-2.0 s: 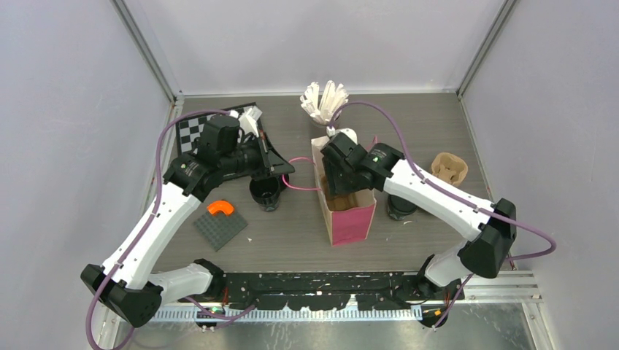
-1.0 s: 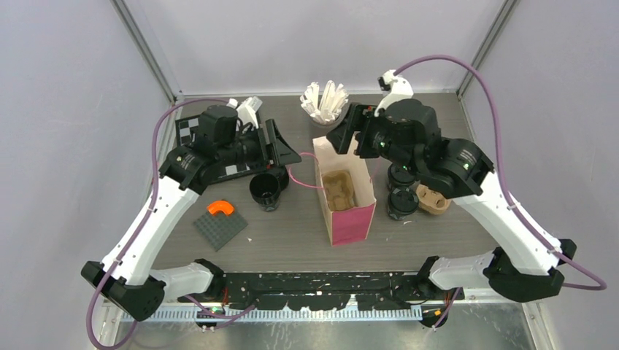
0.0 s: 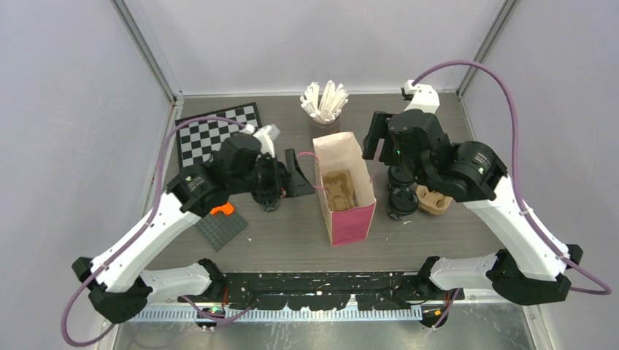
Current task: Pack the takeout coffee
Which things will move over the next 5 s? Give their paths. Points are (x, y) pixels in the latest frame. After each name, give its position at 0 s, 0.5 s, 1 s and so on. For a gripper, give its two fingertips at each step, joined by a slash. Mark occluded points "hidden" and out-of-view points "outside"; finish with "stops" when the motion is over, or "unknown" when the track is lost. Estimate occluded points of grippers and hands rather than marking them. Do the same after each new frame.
brown cardboard cup carrier: (339, 190) (339, 190) (335, 193) (341, 202) stops
robot's left gripper: (289, 193)/(313, 189) (307, 192)/(326, 189) (317, 185)/(318, 185) (319, 191)/(320, 191) (306, 181)/(324, 187) (291, 182)/(313, 190) (289, 183)/(314, 191) stops
robot's right gripper: (366, 141)/(396, 143) (389, 154)/(419, 158) (386, 158)/(415, 162) (380, 152)/(409, 156) (392, 141)/(426, 147) (405, 157)/(436, 163) (396, 165)/(425, 167) (394, 171)/(420, 170) stops

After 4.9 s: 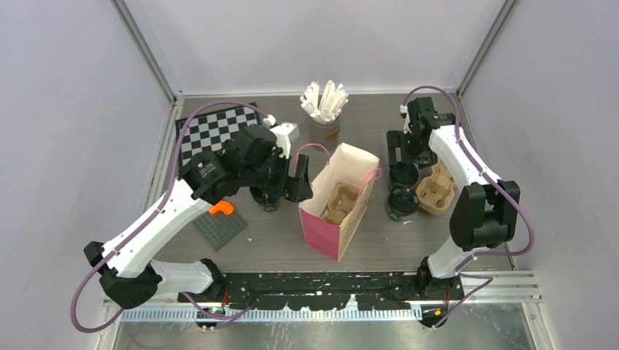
brown cardboard cup carrier: (340, 205) (340, 205) (340, 205) (340, 205) (340, 205) (340, 205) (340, 205) (337, 203) (333, 201) (331, 202) (328, 202)
black lidded coffee cup: (403, 176) (403, 176) (403, 176) (404, 174) (406, 163) (410, 143) (413, 132) (396, 136) (377, 150) (366, 162) (355, 174)
robot's left gripper: (287, 186)/(312, 194) (286, 186)/(310, 194) (283, 189)/(308, 196) (281, 188)/(305, 195) (280, 187)/(303, 193) (282, 186)/(306, 193) (294, 181)/(311, 186) (311, 179)/(311, 179) (309, 161)/(317, 169) (276, 170)/(294, 175) (282, 190)/(300, 188)
robot's right gripper: (392, 168)/(419, 167) (392, 172)/(419, 171) (393, 172)/(418, 171) (394, 172)/(419, 171) (395, 166)/(420, 166) (403, 133)/(430, 137) (412, 124)/(442, 127) (391, 126)/(422, 124) (378, 158)/(406, 151) (362, 171)/(388, 161) (352, 176)/(377, 164)

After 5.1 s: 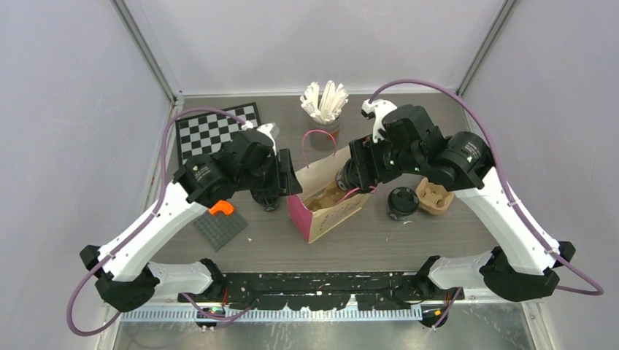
black lidded coffee cup: (353, 176) (349, 186) (339, 196) hidden hidden hidden hidden hidden (332, 189) stops
robot's left gripper: (283, 191)/(300, 189) (294, 184)/(295, 184) (296, 172)/(300, 174) (275, 186)/(288, 189) (274, 202)/(287, 204) (282, 201)/(283, 202) (292, 189)/(293, 189) (280, 192)/(291, 197) (277, 199)/(289, 204) stops
robot's right gripper: (352, 177)/(377, 166) (350, 188)/(374, 173) (334, 202)/(354, 178) (325, 217)/(341, 190) (318, 232)/(331, 203) (320, 225)/(334, 196) (338, 193)/(353, 167) (334, 212)/(345, 185) (328, 215)/(336, 187) stops

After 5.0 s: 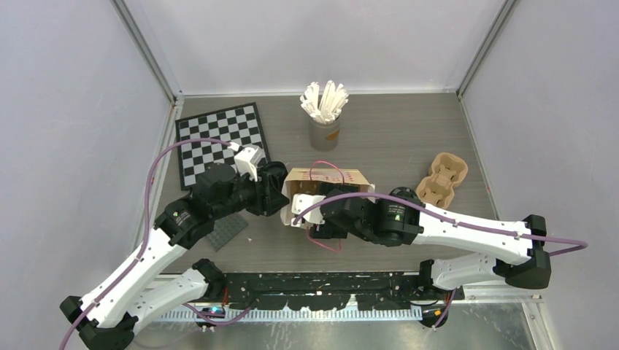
robot's left gripper: (278, 196)/(288, 199) (287, 201)/(287, 201) (289, 203)/(290, 204) (291, 207)/(291, 208) (291, 209)/(291, 209) (291, 210)/(291, 211) stops
robot's right gripper: (329, 219)/(334, 191) (332, 216)/(335, 188) (341, 209)/(343, 181) (345, 215)/(343, 189) (346, 211)/(343, 186) (344, 210)/(341, 186) (345, 211)/(341, 187) (344, 210)/(341, 186) (344, 208)/(341, 184) stops

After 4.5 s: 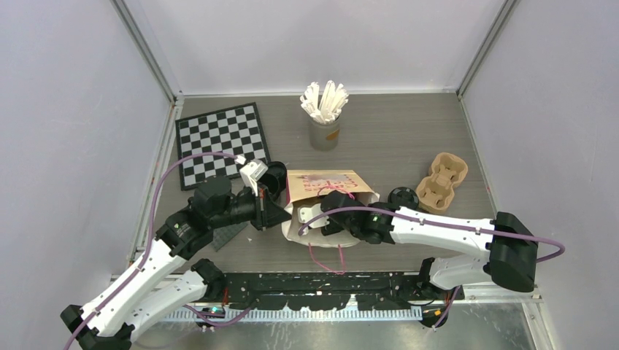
robot's right gripper: (342, 209)/(340, 185) (341, 205)/(340, 182) (341, 204)/(340, 180) (341, 202)/(340, 179) (344, 205)/(343, 178) (350, 210)/(348, 183) (351, 210)/(350, 187) (352, 207)/(352, 194) (347, 203)/(348, 194) (345, 199)/(346, 191) (349, 205)/(352, 187)

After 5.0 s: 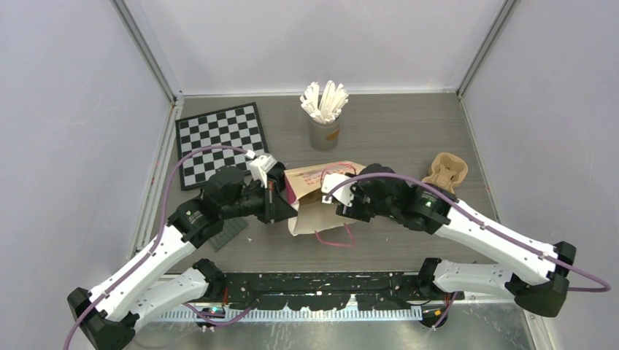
pink and tan paper bag: (326, 198) (332, 195) (337, 191) (338, 190) (338, 190) (337, 191) (336, 190) (336, 190) (335, 191) (330, 193) (329, 193)
robot's right gripper: (350, 206)/(354, 188) (363, 201)/(378, 180) (384, 173)/(415, 162) (384, 180)/(413, 170) (396, 183)/(425, 183) (395, 186)/(422, 188) (396, 190)/(422, 197) (396, 193)/(422, 200) (389, 192)/(415, 196) (387, 184)/(410, 187) (383, 181)/(406, 183)

